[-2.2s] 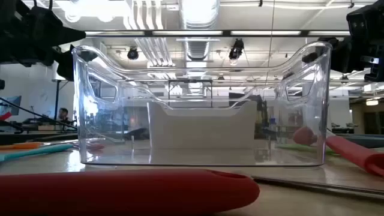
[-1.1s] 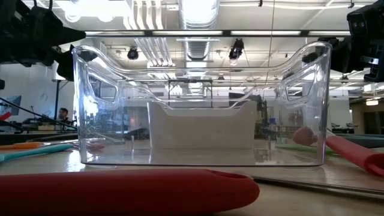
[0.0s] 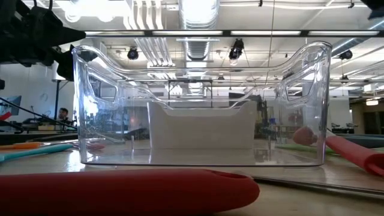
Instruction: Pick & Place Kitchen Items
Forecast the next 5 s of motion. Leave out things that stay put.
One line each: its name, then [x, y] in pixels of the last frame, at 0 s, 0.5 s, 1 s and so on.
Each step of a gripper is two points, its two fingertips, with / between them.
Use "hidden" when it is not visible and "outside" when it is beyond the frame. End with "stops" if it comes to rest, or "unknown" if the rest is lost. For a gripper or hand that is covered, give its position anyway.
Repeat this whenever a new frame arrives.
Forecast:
robot's right gripper: outside [270, 23]/[270, 23] [275, 32]/[275, 32] [269, 26]/[269, 26] [302, 50]/[302, 50] [353, 58]/[348, 61] outside outside outside outside outside

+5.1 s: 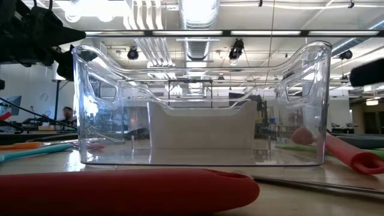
small metal utensil: hidden [329, 59] [272, 54] [220, 70] [197, 91] hidden hidden hidden hidden hidden hidden
robot's right gripper: outside [370, 72]/[366, 73] [269, 55]/[268, 56] [221, 75]/[221, 75] [195, 95]/[195, 95] [200, 112]/[200, 113] [205, 128]/[206, 128] [208, 135]/[209, 135] [195, 120]/[199, 122] [174, 99]/[177, 102] [166, 104]/[168, 106]

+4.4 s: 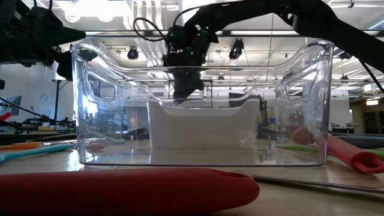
gray serving spoon: [369, 142] [369, 142] [369, 142] [369, 142] [369, 142] [369, 142] [369, 142] [369, 142] [369, 142] [370, 137] [365, 114]
robot's right gripper: [175, 99]/[178, 102] [166, 103]/[169, 105] [163, 104]/[165, 106] [201, 62]/[202, 64] outside/[234, 2] [294, 4]/[294, 7] outside outside outside outside outside

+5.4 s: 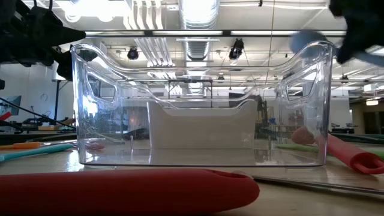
gray serving spoon: [339, 51] [281, 6] [221, 13] [191, 33] [189, 54] [189, 59] [181, 64] [161, 69] [169, 78] [177, 92] [175, 101]
clear plastic bin: [203, 110] [203, 110] [203, 110] [203, 110] [203, 110] [203, 110] [203, 110] [203, 110] [205, 110] [212, 110] [213, 110]
robot's right gripper: [334, 59]/[335, 60] outside outside [174, 38]/[175, 39] [186, 66]/[186, 67] [186, 70]/[186, 71] [188, 80]/[187, 80] [173, 95]/[172, 95] [187, 107]/[186, 106] [193, 113]/[190, 113] [193, 92]/[185, 94]

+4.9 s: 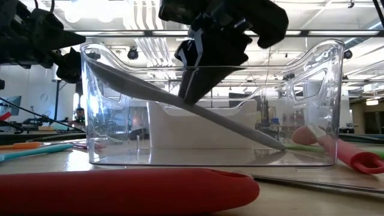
robot's right gripper: [190, 101]/[183, 102] [207, 63]/[201, 67] [261, 30]/[257, 34] outside outside outside outside outside outside outside outside

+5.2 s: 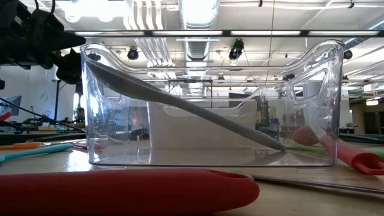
pink silicone spatula: hidden hidden hidden [345, 14] [282, 23] [249, 47] [219, 59] [200, 76] [186, 97] [196, 104] [199, 104]
robot's right gripper: outside outside outside outside [299, 33]/[299, 33] [286, 57]/[286, 57] [255, 61]/[255, 62] [225, 89]/[225, 89] [211, 109]/[211, 109] [223, 118]/[224, 118] [230, 122]/[230, 122]

